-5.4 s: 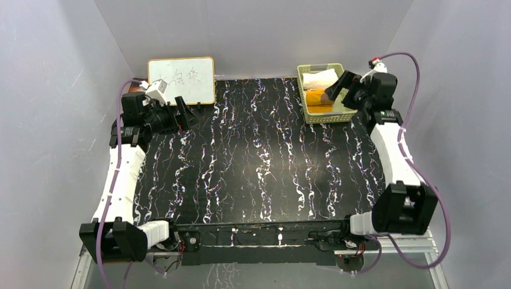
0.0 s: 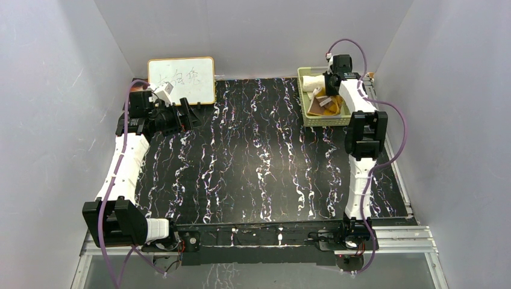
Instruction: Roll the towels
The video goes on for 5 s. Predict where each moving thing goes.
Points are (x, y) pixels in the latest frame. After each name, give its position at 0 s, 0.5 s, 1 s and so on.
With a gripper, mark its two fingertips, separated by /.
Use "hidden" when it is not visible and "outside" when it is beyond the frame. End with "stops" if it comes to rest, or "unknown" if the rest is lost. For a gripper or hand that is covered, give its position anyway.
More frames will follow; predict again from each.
robot's right gripper: (329, 94)/(331, 94) (328, 99)/(336, 99) (325, 87)/(339, 87) (333, 98)/(346, 96) (329, 109)/(339, 106) (330, 110)/(332, 110) (312, 102)/(313, 101) (322, 83)/(323, 82) (319, 104)/(337, 93) (307, 70)/(331, 56) (299, 92)/(321, 93)

